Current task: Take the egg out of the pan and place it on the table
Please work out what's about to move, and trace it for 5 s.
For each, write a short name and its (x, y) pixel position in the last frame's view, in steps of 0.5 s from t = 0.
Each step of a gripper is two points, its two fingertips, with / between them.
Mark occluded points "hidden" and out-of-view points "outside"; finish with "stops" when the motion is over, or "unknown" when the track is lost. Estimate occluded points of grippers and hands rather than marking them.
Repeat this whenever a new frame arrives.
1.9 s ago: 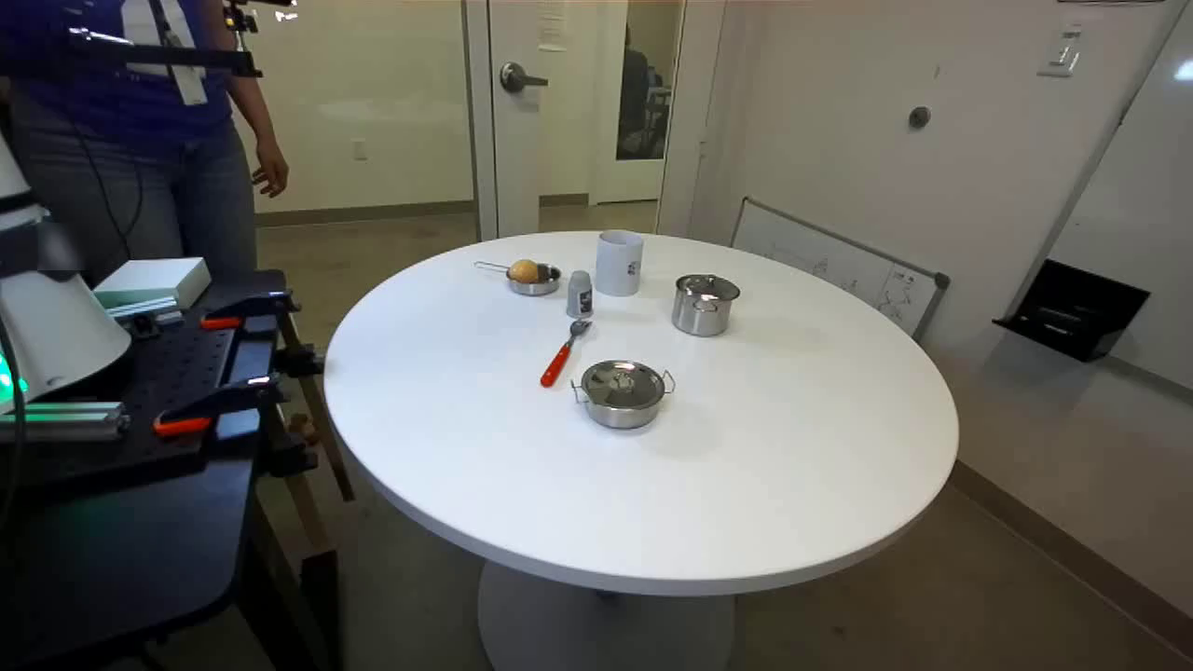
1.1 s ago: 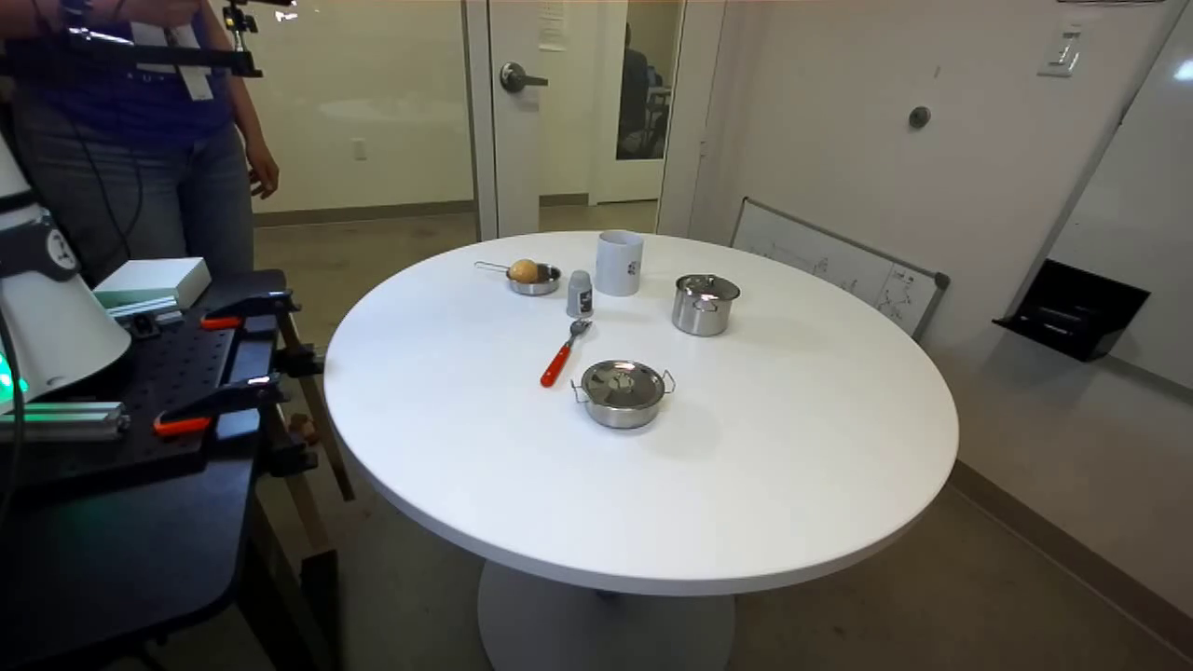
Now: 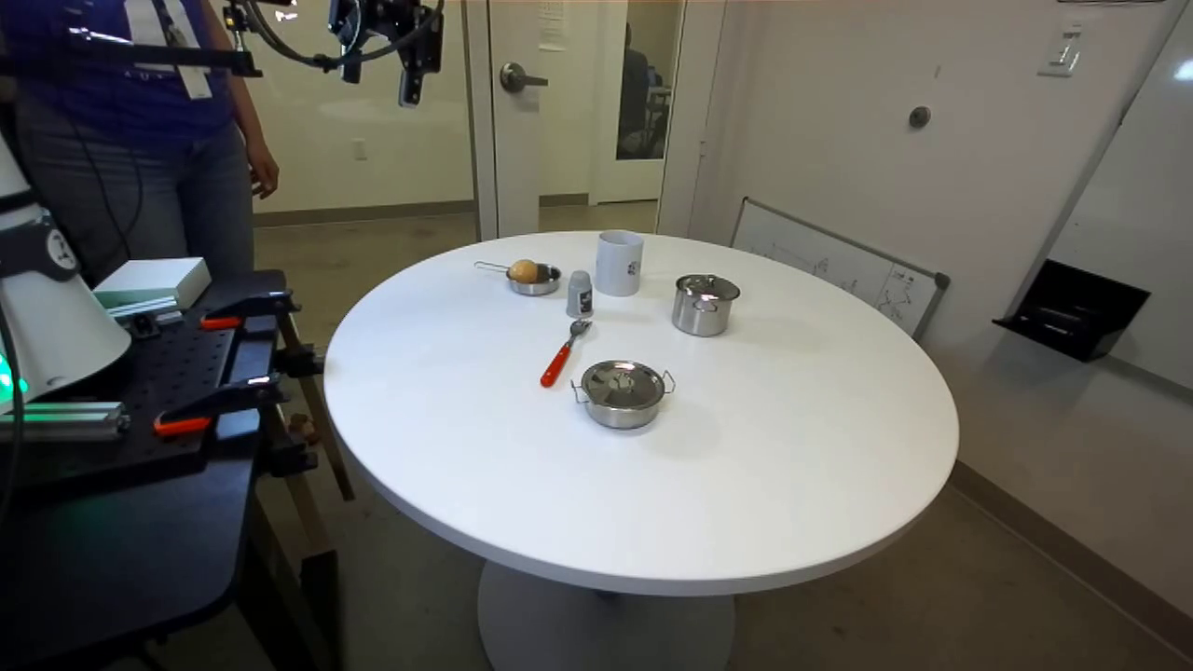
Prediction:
gripper: (409, 109)/(356, 87) (449, 150)/(399, 131) (473, 193)/(424, 176) (482, 204)/(432, 190) (495, 201)/(446, 188) (512, 223)/(464, 213) (536, 235)/(489, 231) (552, 243)/(506, 241) (558, 248)/(513, 246) (552, 251)/(511, 248) (550, 259)/(509, 255)

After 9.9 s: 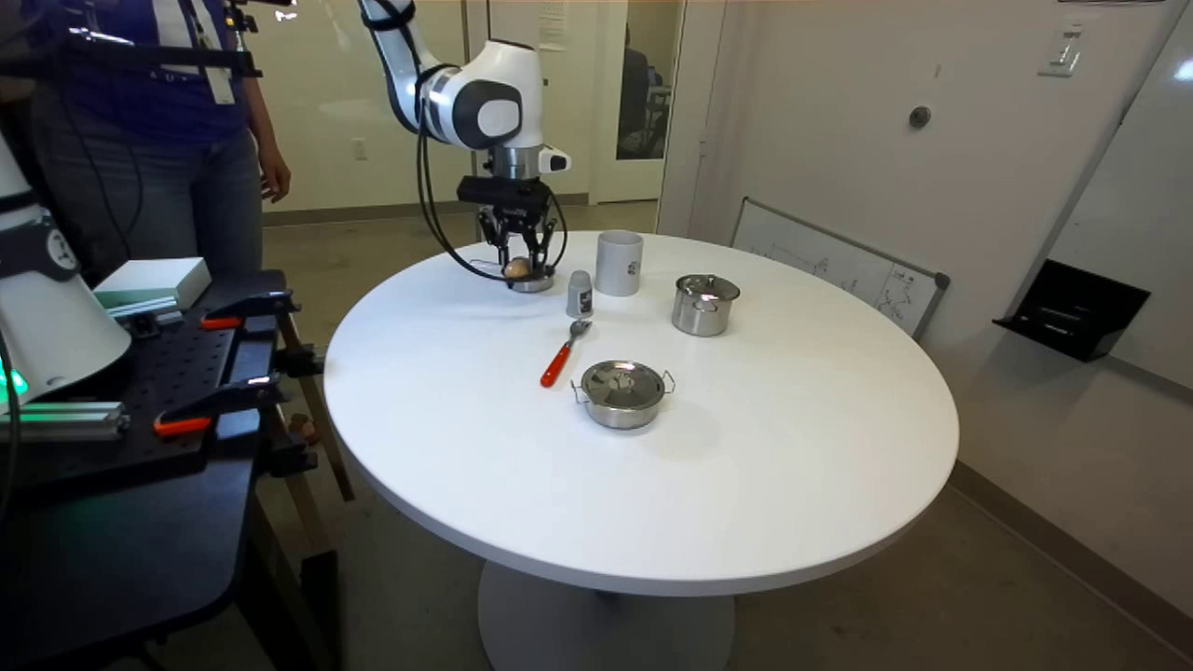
tan egg: (518, 268) (519, 268) (523, 266) (534, 252) (537, 249) (531, 268) (524, 288) (518, 299) stops
gripper: (533, 271)/(508, 267) (533, 270)/(511, 266) (537, 268)/(516, 265) (549, 254)/(527, 251) (554, 245)/(532, 242) (546, 268)/(523, 263) (539, 285)/(519, 279) (533, 299)/(513, 292) (528, 303)/(508, 297) (529, 305)/(503, 297) (533, 306)/(493, 293)

